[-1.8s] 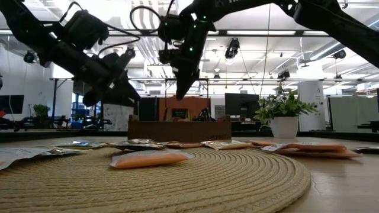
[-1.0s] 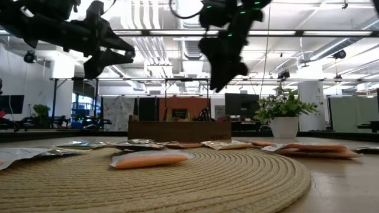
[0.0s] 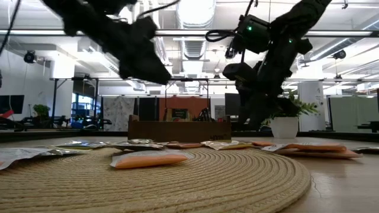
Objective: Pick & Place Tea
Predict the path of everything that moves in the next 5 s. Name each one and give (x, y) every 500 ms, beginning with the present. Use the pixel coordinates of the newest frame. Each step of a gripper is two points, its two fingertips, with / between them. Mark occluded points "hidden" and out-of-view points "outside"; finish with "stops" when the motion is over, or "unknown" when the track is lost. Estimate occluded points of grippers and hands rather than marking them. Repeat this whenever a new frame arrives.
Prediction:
peach tea packet: (236, 142) (236, 142) (236, 142) (236, 141) (236, 141) (234, 141) (233, 140) (231, 139) (224, 128) (212, 105) (186, 106)
robot's left gripper: (168, 85)/(172, 80) (193, 104)/(193, 104) (219, 126)/(219, 126) (217, 144)/(217, 144) (220, 148)/(220, 148) (224, 146)/(224, 146) (225, 148)/(225, 148) (227, 145)/(227, 145) (221, 113)/(221, 113) (181, 64)/(182, 64) (134, 44)/(134, 44)
robot's right gripper: (241, 127)/(248, 131) (247, 138)/(253, 141) (250, 142)/(254, 145) (247, 140)/(253, 144) (243, 139)/(250, 143) (244, 139)/(249, 143) (244, 138)/(248, 142) (246, 140)/(246, 140) (236, 122)/(236, 122) (208, 86)/(208, 86) (181, 96)/(181, 96)

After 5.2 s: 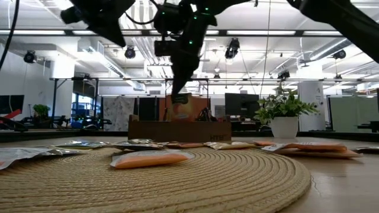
peach tea packet: (181, 108) (177, 113) (176, 114) (179, 116) stops
robot's left gripper: (124, 46)/(124, 46) (105, 57)/(105, 57) stops
robot's right gripper: (173, 95)/(173, 95) (174, 100)/(174, 100) (173, 98)/(173, 98) (175, 91)/(175, 91) (186, 91)/(186, 91) (188, 84)/(187, 84) (188, 91)/(188, 89) (192, 111)/(191, 107) (190, 119)/(189, 114) (190, 119)/(189, 116) (187, 117)/(187, 116)

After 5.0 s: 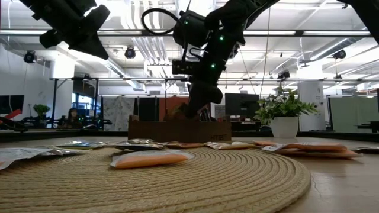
peach tea packet: (181, 115) (187, 95) (186, 101) (187, 105) (189, 111) (184, 116) (181, 120) stops
robot's left gripper: (108, 57)/(108, 57) (107, 57)/(107, 57) (107, 58)/(107, 58) (107, 59)/(107, 59) (107, 59)/(107, 59) (107, 59)/(107, 59) (107, 59)/(107, 59) (107, 59)/(107, 59) (108, 59)/(108, 59) (124, 60)/(124, 60) (128, 66)/(128, 66)
robot's right gripper: (187, 117)/(187, 116) (193, 91)/(193, 91) (194, 100)/(194, 100) (194, 101)/(194, 101) (196, 108)/(196, 108) (186, 110)/(186, 110) (181, 111)/(182, 111) (176, 98)/(178, 98) (197, 96)/(197, 98) (208, 89)/(213, 96) (219, 97)/(226, 105)

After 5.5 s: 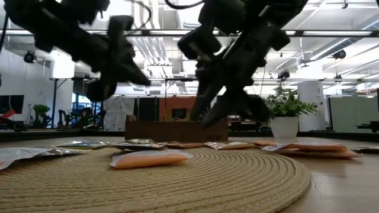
peach tea packet: (180, 145) (174, 142) (171, 142) (169, 141) (168, 138) (174, 131) (174, 108) (172, 102) (174, 112) (175, 118) (175, 116)
robot's left gripper: (150, 86)/(150, 86) (163, 114)/(168, 106) (152, 131)/(158, 125) (149, 144)/(156, 138) (158, 139)/(165, 131) (165, 132)/(165, 132) (169, 93)/(169, 93) (170, 89)/(170, 89) (172, 109)/(172, 109) (172, 113)/(172, 113) (174, 108)/(173, 110)
robot's right gripper: (193, 119)/(201, 127) (181, 141)/(190, 148) (186, 146)/(194, 152) (181, 144)/(189, 149) (180, 143)/(188, 149) (180, 134)/(188, 140) (211, 86)/(217, 92) (213, 82)/(218, 86) (216, 86)/(221, 90) (219, 92)/(225, 95) (219, 92)/(225, 95)

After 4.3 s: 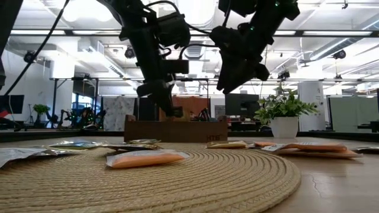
yellow and green tea packet: (143, 141) (143, 141) (143, 141) (143, 141) (143, 141) (143, 141) (143, 141) (143, 141) (142, 140) (134, 131) (134, 130)
orange sachet: (147, 159) (147, 159) (147, 159) (147, 159) (147, 159) (147, 159) (147, 159) (147, 159) (145, 159) (134, 160) (133, 160)
robot's left gripper: (171, 115)/(171, 115) (174, 110)/(174, 111) (174, 106)/(174, 108) (172, 103)/(173, 105) (163, 65)/(164, 65) (125, 85)/(124, 83) (109, 114)/(109, 110) (103, 129)/(108, 124) (97, 137)/(103, 132) (113, 143)/(119, 138) (114, 140)/(119, 135)
robot's right gripper: (219, 91)/(224, 94) (220, 92)/(225, 95) (219, 92)/(224, 95) (219, 92)/(224, 95) (220, 91)/(225, 95) (226, 94)/(231, 101) (189, 100)/(195, 108) (161, 125)/(167, 131) (153, 130)/(158, 135) (151, 145)/(157, 150) (150, 144)/(156, 149)

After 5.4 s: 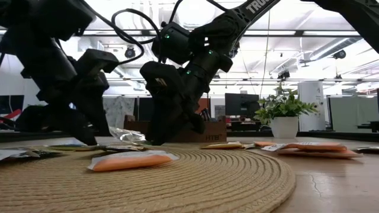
yellow and green tea packet: (129, 136) (126, 135) (124, 133) (126, 131) (124, 106) (137, 88) (151, 70) (162, 55) (165, 51) (163, 52) (156, 41)
robot's left gripper: (94, 147)/(106, 136) (108, 139)/(121, 128) (114, 138)/(123, 130) (118, 132)/(122, 128) (117, 101)/(117, 101) (133, 59)/(133, 59) (144, 61)/(144, 61) (154, 55)/(154, 55) (159, 50)/(159, 50) (157, 41)/(157, 39) (145, 34)/(145, 32)
robot's right gripper: (149, 144)/(156, 149) (146, 142)/(152, 148) (141, 140)/(148, 146) (141, 139)/(148, 145) (163, 99)/(167, 104) (194, 73)/(198, 77) (177, 38)/(179, 43) (173, 43)/(175, 48) (175, 49)/(177, 52) (178, 58)/(178, 58) (168, 44)/(168, 45)

